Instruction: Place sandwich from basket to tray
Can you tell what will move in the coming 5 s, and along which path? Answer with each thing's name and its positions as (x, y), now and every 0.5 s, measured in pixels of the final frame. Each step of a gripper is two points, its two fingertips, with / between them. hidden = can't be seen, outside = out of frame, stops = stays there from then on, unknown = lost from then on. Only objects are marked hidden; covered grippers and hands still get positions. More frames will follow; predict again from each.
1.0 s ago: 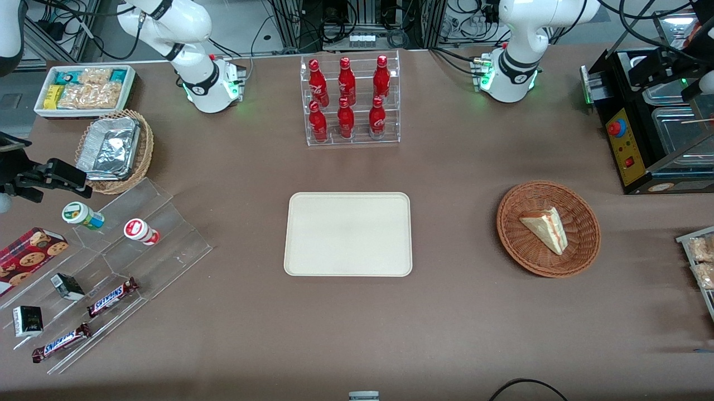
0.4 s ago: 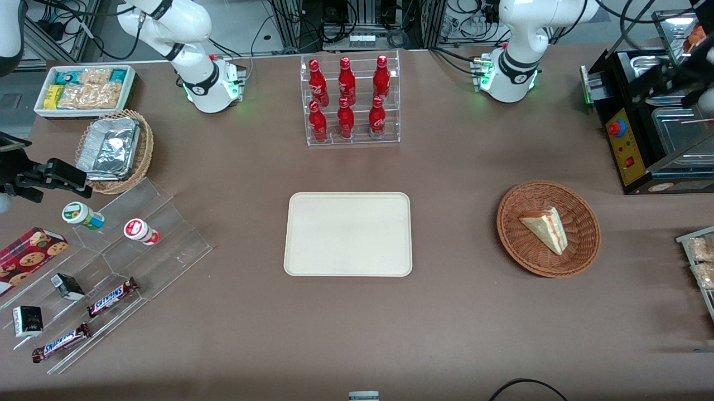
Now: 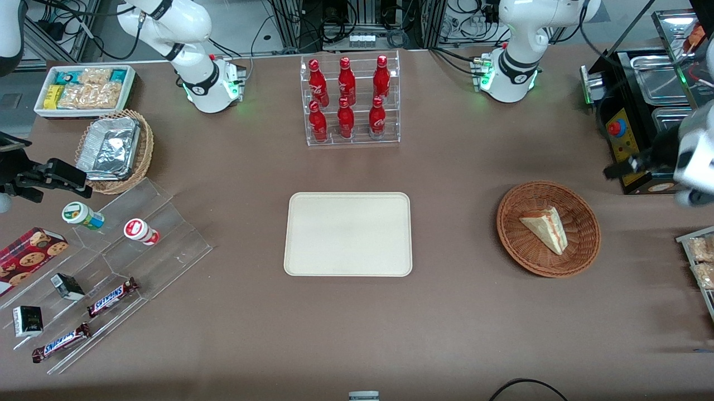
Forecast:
triangular sandwich: (547, 229) (547, 229) (547, 229) (547, 229) (548, 230) (549, 231) (518, 222) (447, 221) (401, 229) (383, 236) (379, 234)
gripper: (607, 172)/(647, 157) (582, 221)/(609, 199) (562, 235)/(581, 211) (547, 234)/(563, 211) (539, 231)/(555, 209) (544, 225)/(551, 216) (523, 209)/(528, 206) (443, 199)/(448, 197) (397, 210)/(403, 210) (381, 221)/(386, 220) (374, 222)/(388, 221)

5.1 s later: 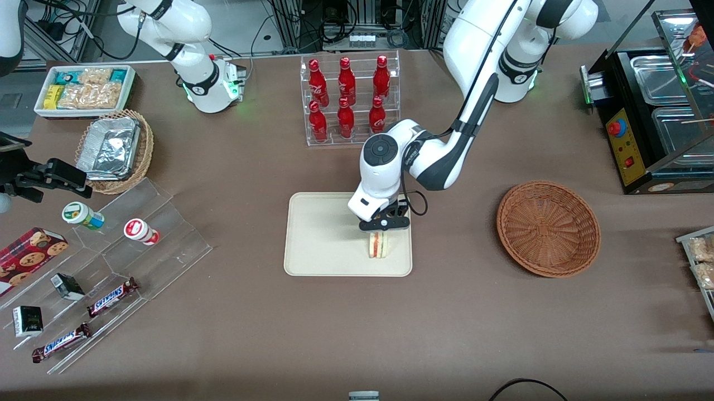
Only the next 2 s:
gripper: (372, 222)/(390, 220) (377, 226)/(409, 220) (448, 214)/(485, 199) (529, 204)/(569, 188) (602, 155)/(647, 146)

